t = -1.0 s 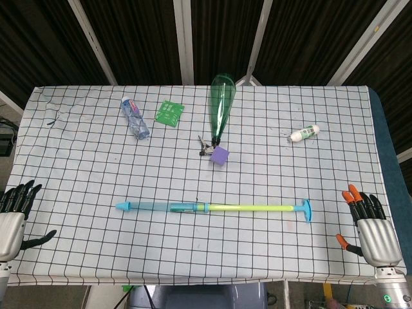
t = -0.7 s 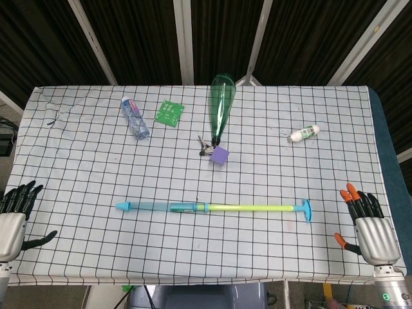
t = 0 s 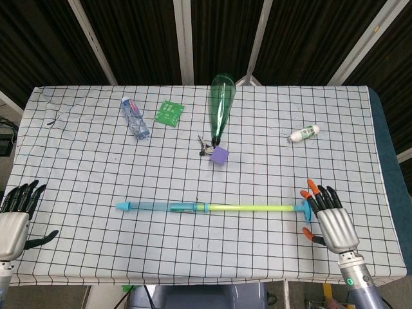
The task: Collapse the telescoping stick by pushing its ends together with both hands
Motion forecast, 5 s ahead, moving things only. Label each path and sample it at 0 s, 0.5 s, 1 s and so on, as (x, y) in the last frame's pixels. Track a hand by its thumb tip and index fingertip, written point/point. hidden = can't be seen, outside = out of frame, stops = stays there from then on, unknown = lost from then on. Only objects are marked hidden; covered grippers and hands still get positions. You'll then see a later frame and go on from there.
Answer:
left hand: (58, 231)/(46, 185) (59, 231)/(48, 185) (59, 230)/(46, 183) (60, 229)/(47, 183) (61, 229)/(47, 183) (66, 218)/(59, 189) (98, 213)/(95, 191) (129, 212)/(127, 196) (135, 213)/(133, 200) (135, 210)/(133, 200) (137, 208)/(135, 197)
right hand: (303, 229)/(301, 191) (286, 217)/(284, 198) (283, 215)/(281, 201) (285, 211)/(285, 201) (286, 210)/(287, 203) stops

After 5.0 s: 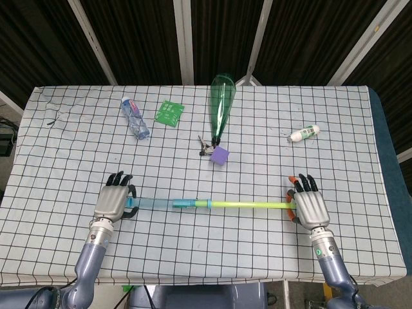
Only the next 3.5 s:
blue and green telescoping stick: (216, 204) (213, 203) (207, 203) (198, 203) (197, 204) (197, 206) (196, 208) (195, 209)
left hand: (137, 208)/(135, 197) (141, 206)/(139, 195) (140, 203)/(138, 192) (141, 202)/(139, 191) (145, 203)/(143, 193) (148, 205)/(146, 195) (148, 209)/(148, 183) (138, 215)/(138, 175)
right hand: (288, 209)/(288, 201) (279, 209)/(280, 203) (268, 212)/(268, 205) (250, 214)/(250, 207) (242, 214)/(241, 206) (238, 215)/(238, 207) (243, 216)/(238, 190) (263, 217)/(257, 181)

